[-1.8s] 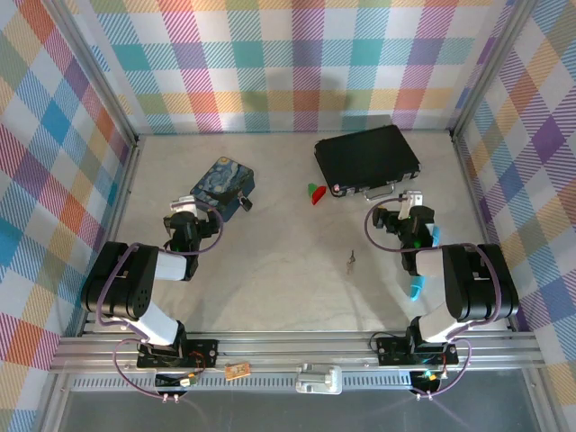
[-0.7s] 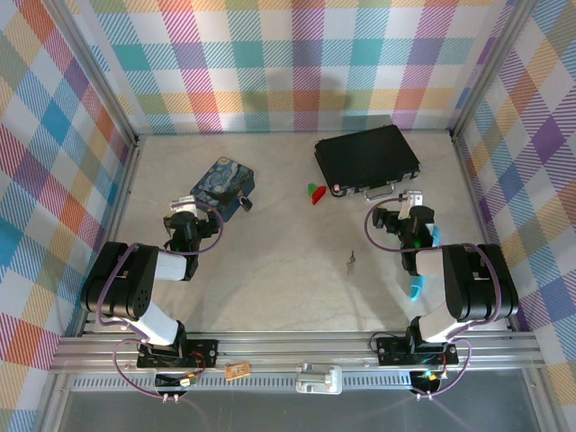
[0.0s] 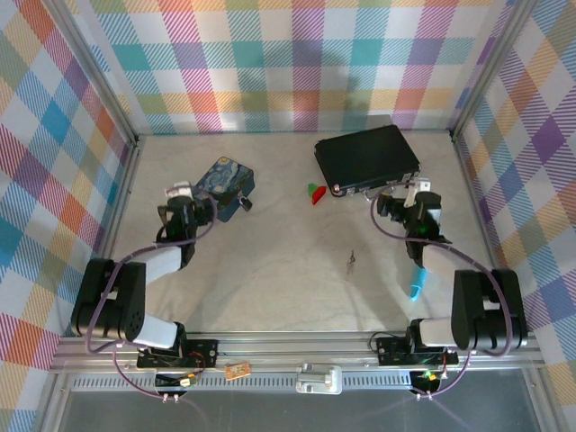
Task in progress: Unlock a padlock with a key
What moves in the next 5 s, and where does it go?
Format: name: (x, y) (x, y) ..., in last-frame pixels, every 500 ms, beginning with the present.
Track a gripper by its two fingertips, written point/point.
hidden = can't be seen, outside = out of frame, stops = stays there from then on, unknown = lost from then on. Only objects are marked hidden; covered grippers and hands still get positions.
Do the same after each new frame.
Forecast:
blue painted tin box: (222, 189) (222, 189) (223, 191) (232, 197) (241, 204) (249, 211) stops
small black padlock: (245, 203) (245, 203) (245, 203) (252, 212) (260, 221) (267, 229) (267, 229) (267, 229) (267, 229) (267, 229) hidden
small keys on a ring: (351, 262) (351, 262) (351, 262) (351, 262) (351, 262) (351, 262) (351, 262) (351, 262) (347, 259) (338, 254) (332, 243)
robot's left gripper: (170, 200)/(202, 195) (187, 138)/(218, 133) (213, 157)/(238, 149) (230, 163)/(254, 158) (245, 173)/(269, 167) (237, 162)/(263, 155) (258, 212)/(286, 207) (256, 203)/(284, 196) (252, 202)/(280, 195) (255, 205)/(281, 195) (280, 213)/(299, 202)
robot's right gripper: (390, 193)/(421, 196) (378, 196)/(406, 203) (367, 210)/(395, 218) (366, 212)/(393, 220) (351, 231)/(379, 236) (339, 252)/(362, 252) (344, 256)/(357, 257) (349, 258)/(359, 258) (346, 252)/(349, 252) (340, 249)/(341, 249) (335, 235)/(336, 235)

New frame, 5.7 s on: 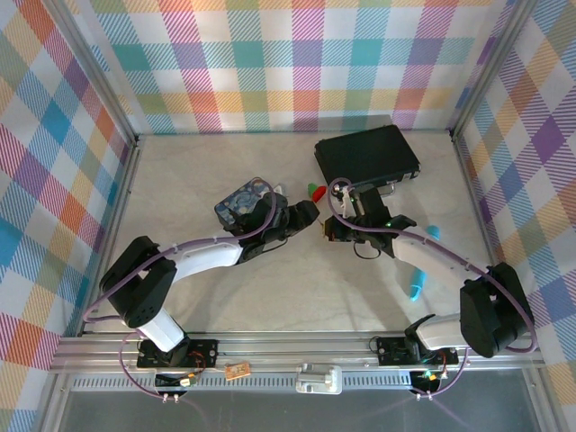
small keys on a ring: (323, 228) (322, 227) (322, 227) (318, 213) (315, 223) (319, 214) (321, 211) (323, 209) (325, 206) (321, 213) (321, 212)
robot's left gripper: (306, 212)/(318, 205) (316, 210)/(321, 208) (318, 207)/(318, 207) (316, 196)/(316, 196) (320, 197)/(320, 197) (320, 197)/(320, 197) (321, 195)/(321, 195) (317, 194)/(320, 194) (301, 195)/(310, 188) (315, 203)/(320, 197) (317, 200)/(319, 198)
robot's right gripper: (328, 225)/(328, 225) (327, 222)/(327, 222) (323, 218)/(332, 218) (329, 205)/(334, 203) (319, 214)/(323, 211) (323, 213)/(328, 209) (317, 214)/(320, 213) (321, 213)/(321, 213) (329, 207)/(329, 207) (325, 213)/(325, 212) (325, 212)/(325, 212)

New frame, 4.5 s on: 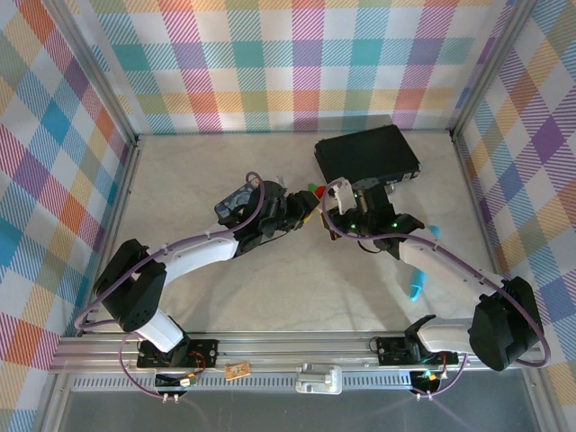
small keys on a ring: (321, 213) (321, 212) (320, 212) (320, 212) (322, 208) (319, 202) (317, 200) (316, 200) (316, 200) (322, 199) (322, 197)
robot's left gripper: (315, 203)/(320, 196) (317, 200)/(319, 198) (319, 198)/(319, 197) (313, 195)/(313, 195) (315, 191)/(315, 191) (312, 184)/(312, 184) (312, 183)/(312, 183) (311, 185)/(311, 185) (306, 187)/(313, 187) (310, 187)/(315, 180) (317, 187)/(319, 182)
robot's right gripper: (325, 213)/(325, 212) (325, 212)/(325, 212) (323, 213)/(329, 210) (336, 198)/(348, 196) (328, 201)/(335, 205) (330, 199)/(331, 209) (321, 195)/(320, 203) (320, 194)/(320, 197) (321, 196)/(321, 196) (329, 195)/(330, 195) (329, 195)/(330, 195)

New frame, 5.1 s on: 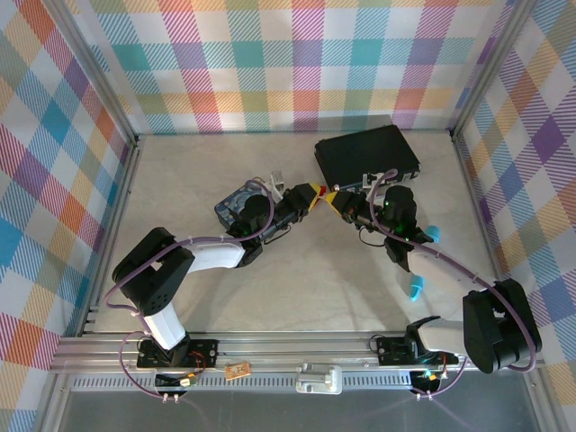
small keys on a ring: (321, 197) (316, 201) (312, 205) (314, 210) (312, 208) (311, 208) (309, 208) (314, 211) (323, 215) (329, 219) (332, 221)
robot's left gripper: (317, 187)/(319, 183) (314, 186)/(314, 186) (306, 182)/(306, 182) (311, 189)/(311, 189) (312, 184)/(312, 184) (311, 185)/(311, 185) (311, 187)/(311, 187) (308, 185)/(308, 185) (269, 193)/(284, 190) (262, 229)/(279, 223) (247, 220)/(267, 214)
robot's right gripper: (330, 194)/(330, 194) (330, 197)/(333, 200) (331, 195)/(336, 196) (317, 201)/(320, 198) (314, 203)/(315, 201) (312, 202)/(313, 202) (310, 201)/(311, 200) (310, 201)/(310, 201) (320, 206)/(320, 206) (339, 226)/(339, 226) (339, 223)/(340, 223)

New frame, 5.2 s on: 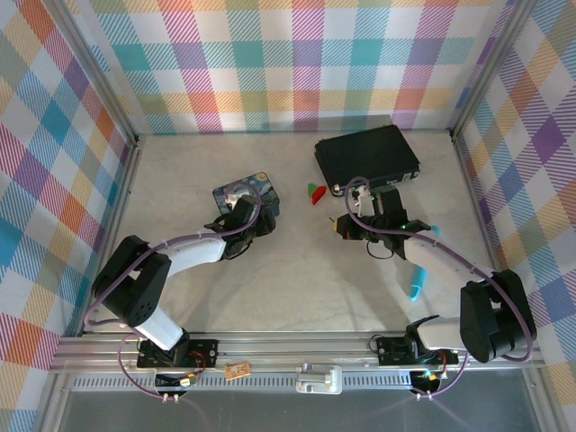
blue painted tin box: (247, 203) (247, 202) (245, 200) (245, 199) (245, 195) (245, 192) (246, 191) (246, 200) (249, 199) stops
small keys on a ring: (333, 222) (333, 220) (333, 220) (328, 221) (324, 221) (321, 218) (321, 216) (320, 226) (295, 241) (290, 237) (284, 233)
robot's left gripper: (248, 217)/(268, 212) (251, 221)/(270, 218) (248, 220)/(260, 217) (249, 218)/(266, 216) (252, 215)/(262, 214) (254, 212)/(263, 211) (260, 210)/(264, 209) (266, 218)/(268, 217) (273, 216)/(275, 214) stops
robot's right gripper: (338, 222)/(338, 222) (338, 220)/(338, 220) (338, 220)/(338, 220) (333, 218)/(333, 218) (329, 220)/(329, 220) (325, 216)/(325, 216) (326, 215)/(326, 215) (323, 223)/(323, 223) (301, 237)/(301, 237) (292, 232)/(292, 232) (287, 229)/(287, 229)

